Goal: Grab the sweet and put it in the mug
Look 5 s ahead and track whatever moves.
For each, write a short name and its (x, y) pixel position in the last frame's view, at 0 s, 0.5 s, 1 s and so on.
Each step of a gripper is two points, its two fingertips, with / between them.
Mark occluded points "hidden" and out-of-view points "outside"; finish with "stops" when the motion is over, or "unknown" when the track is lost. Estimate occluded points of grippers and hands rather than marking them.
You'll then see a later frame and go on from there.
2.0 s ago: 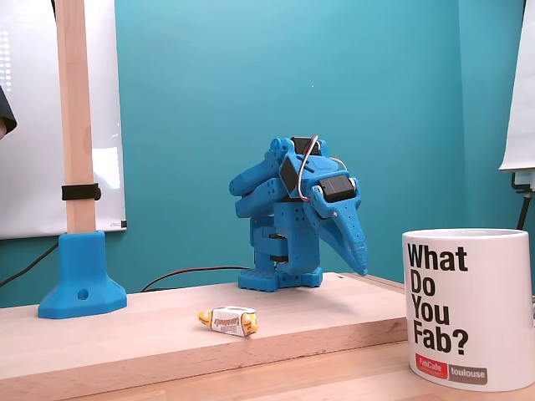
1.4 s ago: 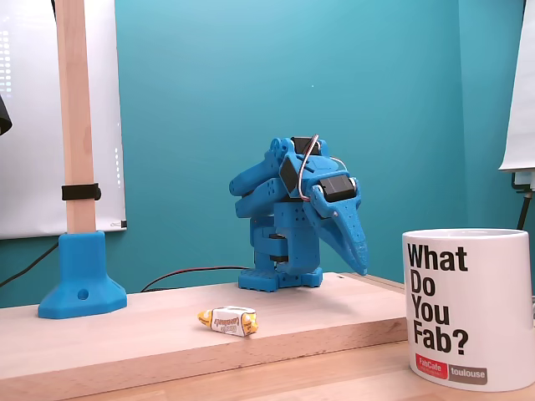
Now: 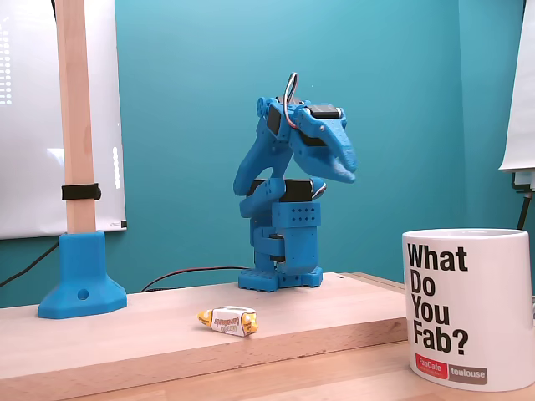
gripper: (351, 177)/(352, 175) (327, 160)/(327, 159) (307, 180)/(307, 180) (220, 183)/(219, 182) (222, 215)/(220, 215) (259, 234)/(258, 234) (219, 248)/(217, 248) (216, 275)/(214, 275) (192, 268)/(190, 267) (200, 271)/(196, 270) (210, 281)/(149, 282)

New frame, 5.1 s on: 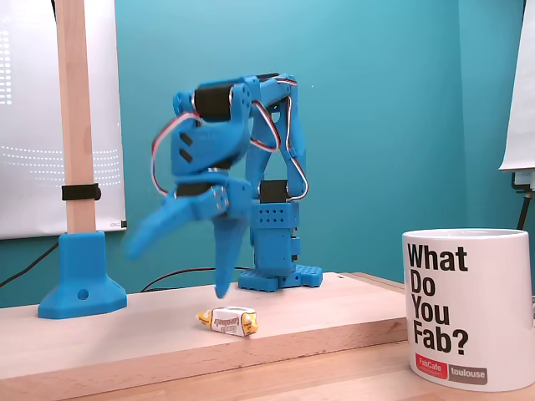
white and yellow wrapped sweet: (229, 321) (229, 321) (229, 321) (229, 321) (229, 321) (229, 321) (229, 321) (231, 321) (236, 322) (242, 324) (243, 324)
gripper: (219, 290)/(157, 301) (237, 281)/(179, 286) (246, 286)/(193, 294) (252, 306)/(202, 331) (252, 308)/(203, 334) (252, 313)/(224, 327) (204, 313)/(167, 323) (213, 314)/(177, 324) (224, 315)/(190, 326) (245, 318)/(214, 331) (246, 319)/(216, 332)

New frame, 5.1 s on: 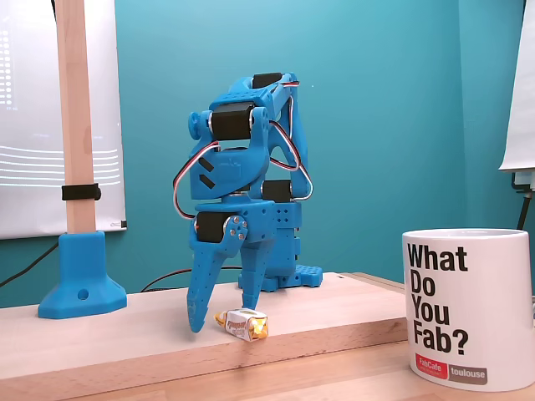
gripper: (246, 319)/(217, 332) (248, 319)/(219, 332) (270, 318)/(246, 331) (271, 318)/(240, 329) (272, 318)/(236, 328) (272, 318)/(236, 328) (272, 330)/(237, 342) (272, 330)/(237, 342) (272, 330)/(253, 336) stops

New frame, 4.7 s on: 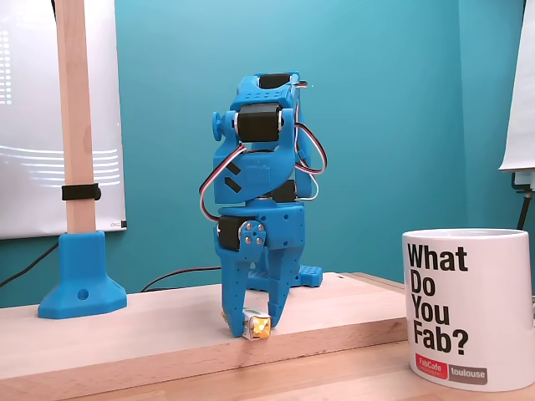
white and yellow wrapped sweet: (248, 323) (248, 323) (248, 323) (250, 323) (258, 321) (258, 321) (276, 307) (319, 273) (363, 239) (391, 213) (405, 190)
gripper: (272, 329)/(255, 335) (272, 329)/(255, 335) (272, 329)/(255, 335) (272, 328)/(254, 333) (272, 328)/(263, 330) (271, 327)/(263, 330) (271, 322)/(263, 324) (269, 263)/(261, 262) (376, 233)/(374, 230) (395, 232)/(395, 229) (410, 188)/(411, 182)

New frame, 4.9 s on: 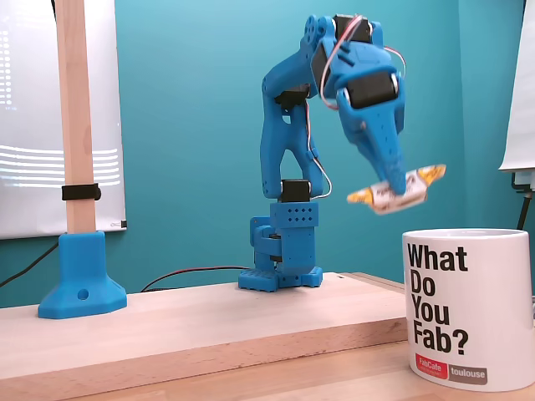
white and yellow wrapped sweet: (398, 191) (431, 184) (436, 187) (426, 220) hidden hidden hidden hidden hidden hidden hidden
gripper: (403, 207)/(404, 202) (440, 194)/(443, 189) (438, 203)/(441, 198) (425, 229)/(429, 226) (422, 237)/(435, 226) (422, 237)/(430, 230) (414, 182)/(415, 177) (299, 206)/(298, 206) (260, 257)/(258, 257) (272, 285)/(271, 285) (264, 267)/(263, 266)

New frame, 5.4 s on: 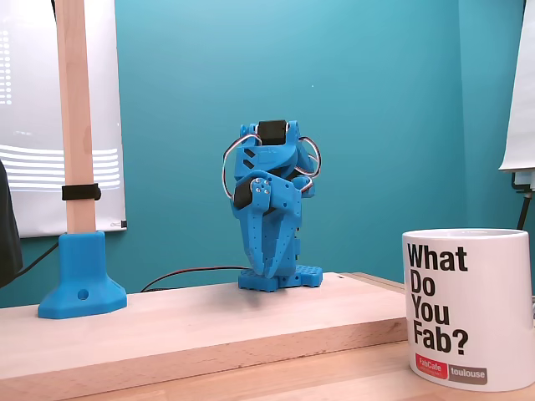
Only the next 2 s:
gripper: (265, 280)/(264, 279) (310, 276)/(309, 275) (325, 285)/(324, 285) stops

